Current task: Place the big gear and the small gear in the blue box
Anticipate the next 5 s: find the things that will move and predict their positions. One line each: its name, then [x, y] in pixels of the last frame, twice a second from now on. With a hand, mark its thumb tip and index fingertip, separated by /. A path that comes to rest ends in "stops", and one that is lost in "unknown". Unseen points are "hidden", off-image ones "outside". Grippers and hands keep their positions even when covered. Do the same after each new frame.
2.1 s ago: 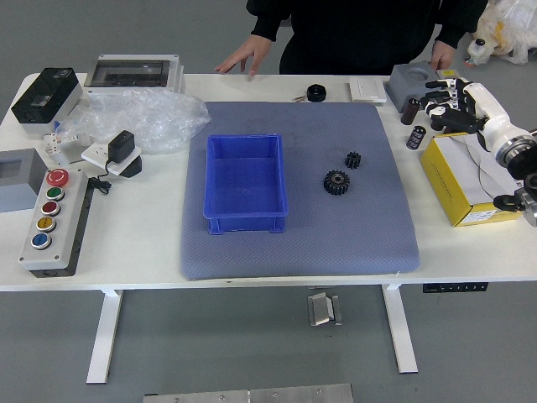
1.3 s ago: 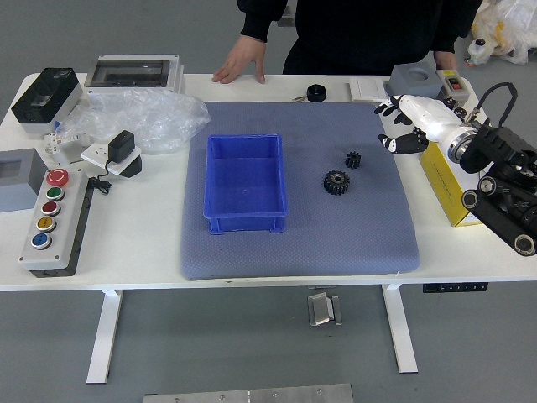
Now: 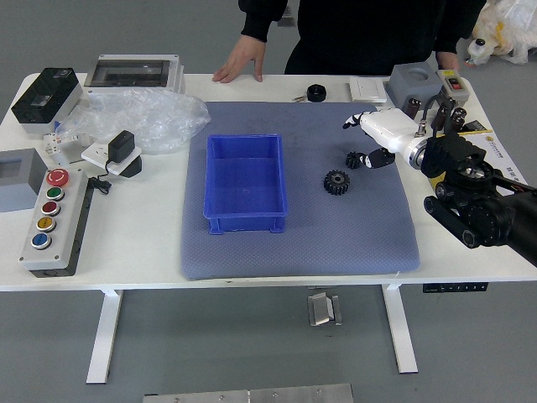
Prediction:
white and black robot hand: [360, 156]/[343, 127] [360, 164]/[345, 137] [359, 167]/[345, 142] [356, 168]/[340, 143] [354, 171]/[339, 151] [353, 172]/[339, 155] [355, 171]/[342, 154] [361, 171]/[348, 155] [360, 165]/[351, 145] [356, 165]/[350, 142] [349, 172]/[345, 148]

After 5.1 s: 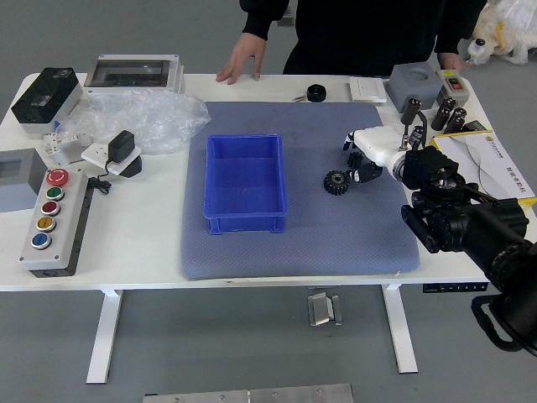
small black gear: [355, 160] [355, 160] [355, 160] [355, 160] [356, 161] [357, 163] [359, 166] [361, 169] [363, 172] [364, 175] [366, 177]
big black gear: [336, 182] [336, 182] [336, 182] [336, 182] [337, 183] [337, 186] [337, 188] [338, 191] [338, 194] [339, 196] [339, 198]
white and black robot hand: [348, 173]/[344, 149] [352, 171]/[347, 150] [355, 167]/[348, 150] [356, 160]/[348, 144] [360, 154]/[353, 139] [361, 159]/[355, 143] [362, 164]/[356, 147] [363, 169]/[358, 151] [364, 173]/[360, 154] [366, 178]/[361, 158] [365, 184]/[361, 163]
human hand on the left: [257, 80]/[229, 83] [256, 80]/[229, 83] [255, 79]/[230, 83] [284, 93]/[267, 99] [323, 109]/[317, 119] [315, 93]/[308, 102] [306, 78]/[298, 86] [298, 63]/[289, 70] [289, 47]/[280, 54] [281, 32]/[271, 37] [276, 18]/[265, 23]

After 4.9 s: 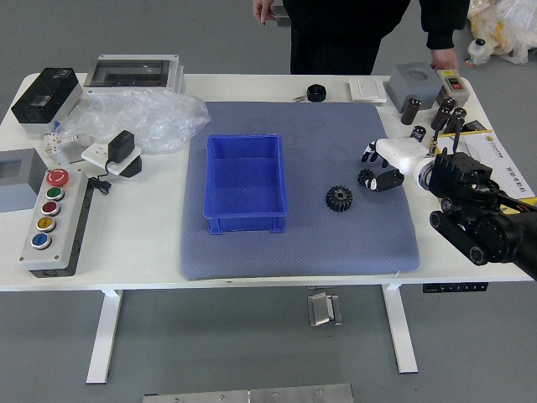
small black gear: [366, 177] [366, 177] [366, 177] [367, 176] [370, 166] [357, 147] [332, 125] [278, 137] [260, 158] [254, 165] [251, 186]
white and black robot hand: [367, 182]/[362, 161] [360, 189]/[358, 169] [362, 187]/[359, 169] [365, 184]/[359, 168] [369, 174]/[363, 159] [358, 155]/[350, 138] [334, 133]/[323, 113] [280, 145]/[267, 125] [263, 165]/[250, 145] [256, 172]/[244, 152] [243, 177]/[243, 153]
human hand on the left: [274, 19]/[263, 24] [278, 13]/[268, 17] [272, 12]/[260, 15] [272, 11]/[258, 13] [272, 11]/[260, 15] [275, 14]/[265, 20] [279, 18]/[271, 26] [280, 18]/[272, 27] [290, 21]/[279, 27] [310, 16]/[302, 24] [404, 33]/[394, 35]
human hand on the right: [432, 67]/[443, 73] [430, 65]/[441, 72] [431, 65]/[441, 72] [431, 65]/[441, 72] [431, 65]/[442, 72] [431, 65]/[443, 72] [431, 65]/[444, 71] [433, 65]/[446, 71] [436, 64]/[449, 71] [435, 65]/[449, 71] [520, 39]/[529, 44]

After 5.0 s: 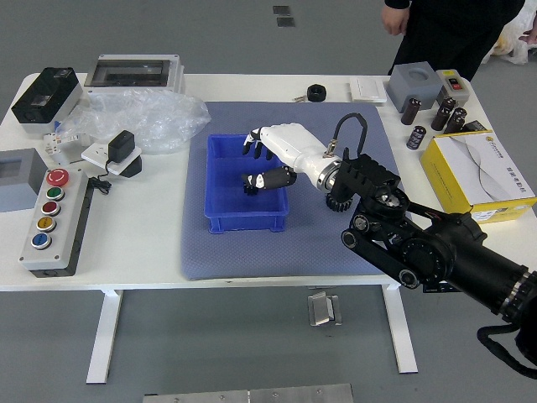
big black gear: [339, 198] [339, 198] [339, 198] [339, 198] [339, 199] [338, 200] [340, 187] [337, 160] [307, 140] [260, 141] [248, 161]
white and black robot hand: [243, 177]/[243, 153] [291, 170]/[292, 144] [328, 188]/[328, 162] [336, 208]/[332, 180] [333, 210]/[328, 182] [334, 211]/[328, 189] [337, 197]/[331, 176] [337, 168]/[331, 147] [308, 150]/[300, 127] [260, 151]/[253, 127] [247, 166]/[243, 141]
human hand on the left: [404, 33]/[394, 35] [476, 70]/[467, 72] [535, 104]/[529, 107] outside outside outside outside outside outside [276, 12]/[265, 14] [226, 34]/[218, 30]
human hand on the right: [520, 39]/[529, 44] outside outside outside outside outside outside [470, 86]/[473, 95] [416, 67]/[423, 71] [388, 71]/[398, 71] [392, 63]/[402, 68]

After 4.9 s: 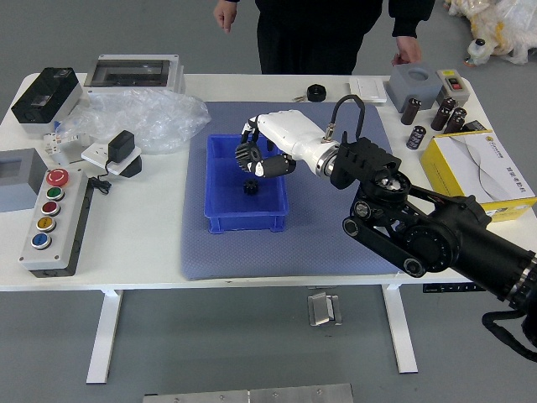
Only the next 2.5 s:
big black gear: [248, 156] [248, 182] [224, 195] stops
white and black robot hand: [248, 166]/[243, 141] [243, 167]/[243, 140] [265, 163]/[269, 126] [331, 147]/[338, 114] [403, 126]/[409, 94] [439, 114]/[442, 76]
human hand on the left: [229, 31]/[222, 28] [212, 44]/[206, 39] [212, 47]/[206, 42] [218, 39]/[211, 40] [240, 50]/[231, 60] [260, 86]/[250, 96]
human hand on the right: [394, 63]/[404, 67] [384, 65]/[390, 72] [385, 66]/[391, 71] [387, 67]/[394, 71] [391, 67]/[401, 70] [393, 65]/[403, 68]

